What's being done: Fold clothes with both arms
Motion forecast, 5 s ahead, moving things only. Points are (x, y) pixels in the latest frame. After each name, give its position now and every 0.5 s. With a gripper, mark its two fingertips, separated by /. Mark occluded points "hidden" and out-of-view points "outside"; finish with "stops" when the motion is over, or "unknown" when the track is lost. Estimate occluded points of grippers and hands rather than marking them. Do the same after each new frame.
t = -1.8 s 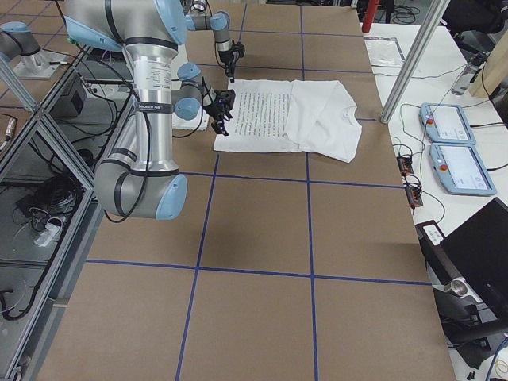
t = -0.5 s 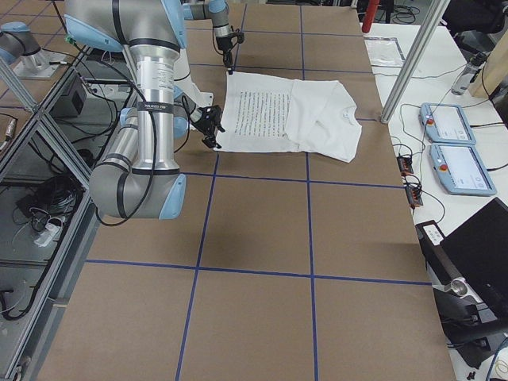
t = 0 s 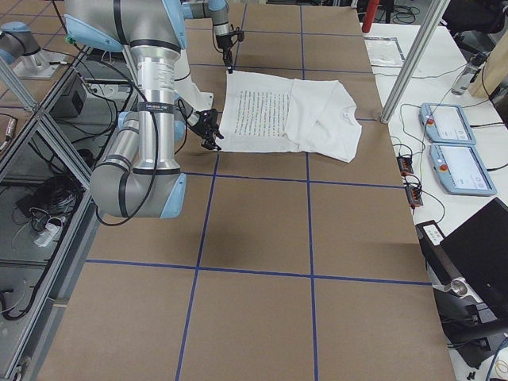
white printed T-shirt: (291, 116) (291, 116) (291, 116) (291, 115) (289, 114) (287, 111) (284, 109) (292, 110) (300, 112) (307, 114) (308, 115)
robot's left gripper: (231, 75)/(231, 75) (231, 74)/(231, 74) (231, 74)/(231, 74) (231, 74)/(231, 74) (231, 72)/(231, 72) (227, 64)/(227, 65) (230, 42)/(230, 42) (266, 37)/(266, 37) (301, 36)/(301, 36) (321, 59)/(320, 59) (320, 75)/(320, 75)
robot's right gripper: (223, 139)/(221, 150) (222, 143)/(220, 153) (219, 143)/(218, 152) (219, 144)/(217, 152) (218, 147)/(218, 148) (216, 132)/(216, 132) (225, 107)/(225, 108) (260, 95)/(260, 95) (304, 102)/(304, 102) (328, 118)/(328, 118) (330, 136)/(330, 136)

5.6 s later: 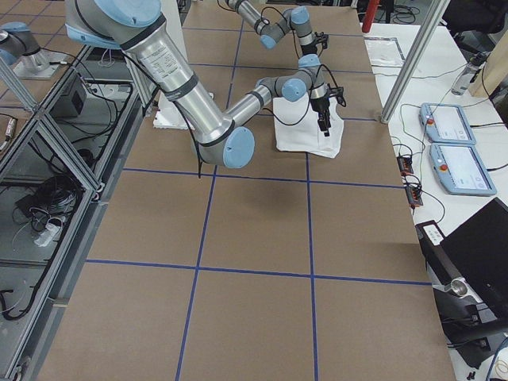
white printed T-shirt: (308, 117) (308, 117) (308, 117) (308, 117) (308, 117) (306, 115) (305, 113) (311, 105) (320, 96) (324, 92) (325, 93)
robot's left gripper: (317, 74)/(316, 76) (295, 67)/(291, 74) (279, 76)/(276, 83) (278, 79)/(275, 84) (277, 79)/(275, 85) (276, 83)/(276, 83) (281, 76)/(280, 76) (310, 56)/(310, 57) (338, 61)/(338, 61) (346, 58)/(345, 61) (342, 51)/(338, 62)
robot's right gripper: (329, 129)/(327, 136) (323, 122)/(322, 134) (321, 121)/(320, 133) (321, 121)/(319, 133) (319, 121)/(318, 133) (319, 121)/(317, 133) (319, 120)/(317, 132) (318, 119)/(316, 131) (314, 116)/(313, 128) (308, 111)/(306, 124) (309, 106)/(304, 119)

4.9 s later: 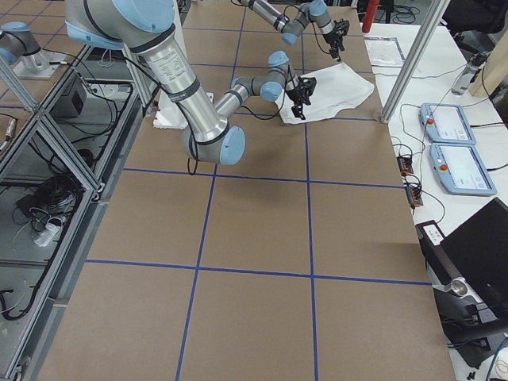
white printed T-shirt: (325, 93) (325, 93) (325, 93) (323, 94) (318, 100) (312, 105) (303, 110) (292, 112) stops
robot's right gripper: (309, 106)/(304, 120) (304, 111)/(300, 122) (302, 116)/(299, 125) (301, 121)/(300, 122) (300, 121)/(300, 122) (291, 128)/(291, 129) (262, 119)/(262, 120) (250, 116)/(249, 118) (268, 103)/(264, 113) (298, 98)/(294, 108) (320, 107)/(316, 117)

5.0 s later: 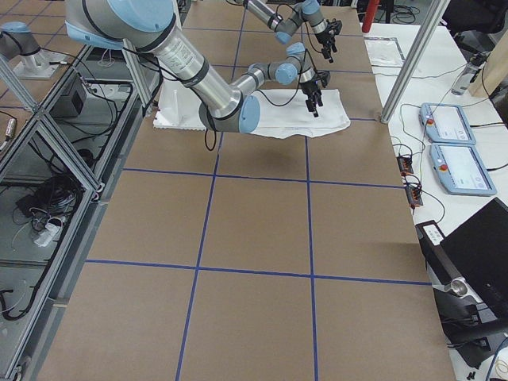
robot's right gripper: (321, 107)/(317, 117) (321, 115)/(317, 125) (320, 118)/(316, 127) (320, 122)/(317, 130) (320, 124)/(320, 131) (316, 133)/(318, 137) (318, 130)/(320, 136) (311, 115)/(310, 122) (309, 117)/(308, 126) (307, 122)/(306, 130) (307, 125)/(307, 132)

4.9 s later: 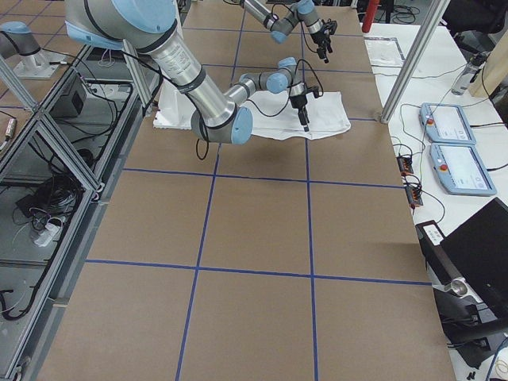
robot's right gripper: (307, 125)/(307, 132) (309, 126)/(310, 132) (309, 127)/(310, 133) (307, 135)/(308, 140) (303, 153)/(305, 157) (295, 127)/(296, 135) (272, 114)/(270, 124) (259, 117)/(257, 126) (255, 124)/(252, 130) (251, 132)/(249, 137) (253, 124)/(252, 132)

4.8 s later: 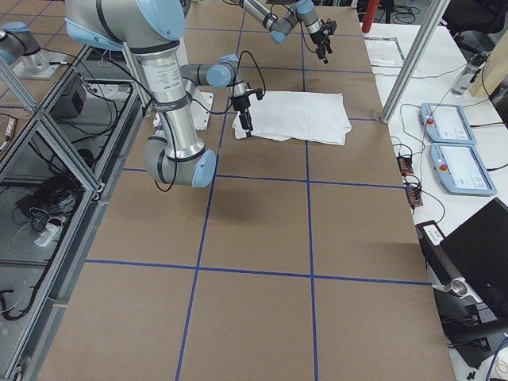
robot's left gripper: (330, 55)/(326, 64) (318, 53)/(315, 60) (285, 58)/(282, 62) (260, 77)/(259, 81) (248, 87)/(249, 92) (247, 90)/(247, 94) (247, 91)/(247, 95) (246, 93)/(246, 96) stops
robot's right gripper: (251, 131)/(250, 137) (253, 116)/(253, 127) (249, 117)/(248, 134) (244, 122)/(239, 140) (243, 122)/(238, 140) (243, 122)/(238, 140) (243, 123)/(238, 141) (243, 124)/(238, 141) (243, 124)/(238, 142) (245, 119)/(240, 136) (248, 116)/(238, 130)

